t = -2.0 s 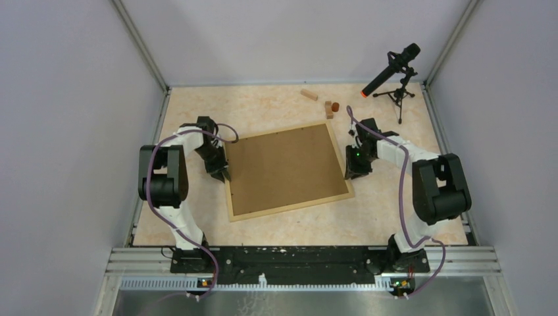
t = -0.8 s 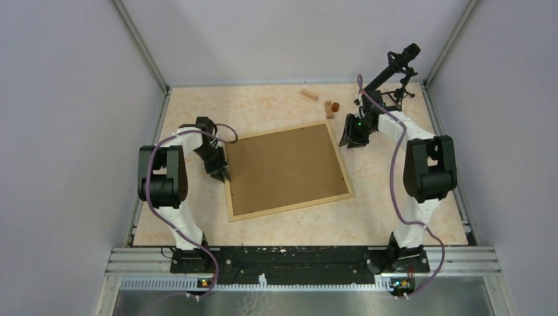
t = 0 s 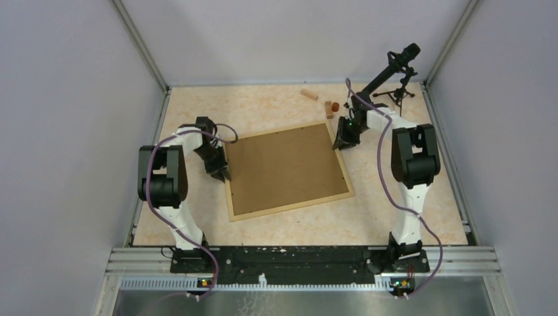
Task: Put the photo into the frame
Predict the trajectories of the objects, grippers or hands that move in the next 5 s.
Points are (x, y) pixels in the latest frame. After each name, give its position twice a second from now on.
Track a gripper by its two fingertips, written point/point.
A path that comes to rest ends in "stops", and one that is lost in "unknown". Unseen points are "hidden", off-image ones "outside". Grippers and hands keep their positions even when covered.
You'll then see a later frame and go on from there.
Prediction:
robot's right gripper: (334, 148)/(338, 149) (328, 146)/(343, 142) (321, 145)/(335, 142) (335, 144)/(340, 144) (336, 144)/(340, 144) (335, 142)/(340, 143) (336, 141)/(340, 143) (337, 141)/(340, 143) (337, 142)/(340, 142) (331, 142)/(338, 142) (338, 141)/(343, 142)

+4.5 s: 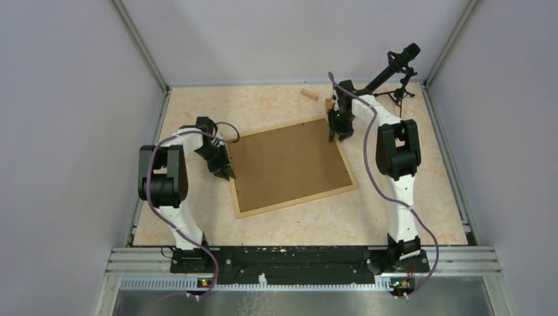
robot's right gripper: (329, 142)/(337, 142) (340, 140)/(345, 140) (340, 138)/(344, 139) (338, 140)/(342, 140) (337, 142)/(340, 142) (335, 142)/(341, 142) (331, 141)/(339, 141) (335, 136)/(339, 136) stops

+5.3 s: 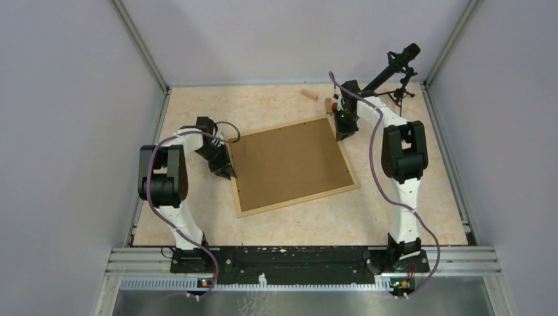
robot's left gripper: (233, 178)/(236, 177) (233, 178)/(236, 177) (233, 178)/(236, 176) (233, 178)/(236, 176) (232, 178)/(236, 176) (223, 159)/(242, 154) (281, 159)/(296, 172) (313, 187)/(324, 209) (306, 180)/(315, 201) (305, 189)/(315, 213) (302, 195)/(311, 219)
robot's right gripper: (337, 140)/(340, 140) (338, 140)/(340, 140) (335, 142)/(340, 140) (322, 136)/(340, 134) (339, 140)/(345, 141) (341, 154)/(353, 155) (350, 184)/(359, 187) (355, 187)/(357, 187) (352, 178)/(352, 178) (339, 192)/(348, 194) (342, 191)/(343, 191)

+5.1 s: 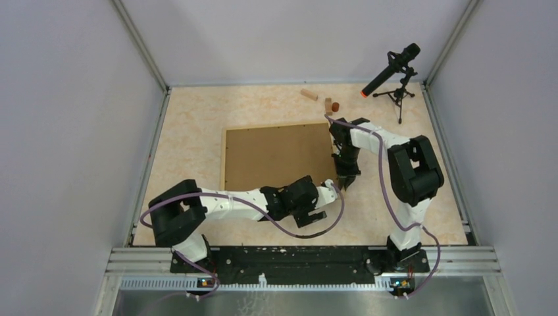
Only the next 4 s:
wooden picture frame with sunflower photo: (280, 161) (283, 157) (283, 152) (295, 140) (274, 117) (250, 123) (226, 131) (223, 134) (222, 137)
robot's left gripper: (300, 192)/(309, 215) (295, 177)/(303, 195) (290, 171)/(291, 174) (309, 137)/(311, 140) (251, 102)/(253, 101) (205, 131)/(206, 128) (194, 128)/(195, 125) (173, 147)/(181, 128) (195, 82)/(216, 76)
robot's right gripper: (343, 189)/(344, 189) (347, 183)/(348, 183) (337, 165)/(349, 167) (408, 59)/(440, 67) (383, 75)/(414, 84) (367, 86)/(397, 92) (361, 102)/(390, 107) (360, 104)/(389, 109) (373, 101)/(405, 102)

